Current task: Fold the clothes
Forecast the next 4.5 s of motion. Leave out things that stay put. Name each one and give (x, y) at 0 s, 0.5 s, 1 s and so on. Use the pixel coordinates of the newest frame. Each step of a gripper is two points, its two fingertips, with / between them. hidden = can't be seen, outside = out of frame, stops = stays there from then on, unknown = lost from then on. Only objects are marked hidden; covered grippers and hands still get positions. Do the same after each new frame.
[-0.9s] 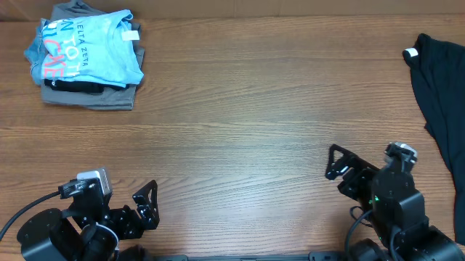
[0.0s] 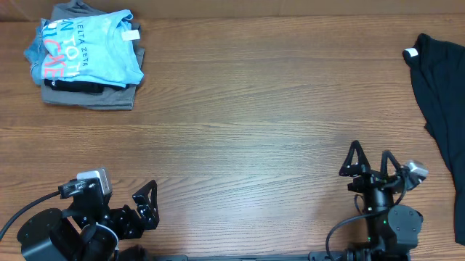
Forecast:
robot's left gripper: (113, 188)/(153, 181) (113, 188)/(153, 181) (113, 188)/(153, 181) (113, 188)/(153, 181) (109, 198)/(151, 190) (135, 152)/(174, 162) (129, 152)/(166, 154) (116, 156)/(153, 152) stops
robot's right gripper: (354, 142)/(384, 151) (341, 145)/(376, 146) stops

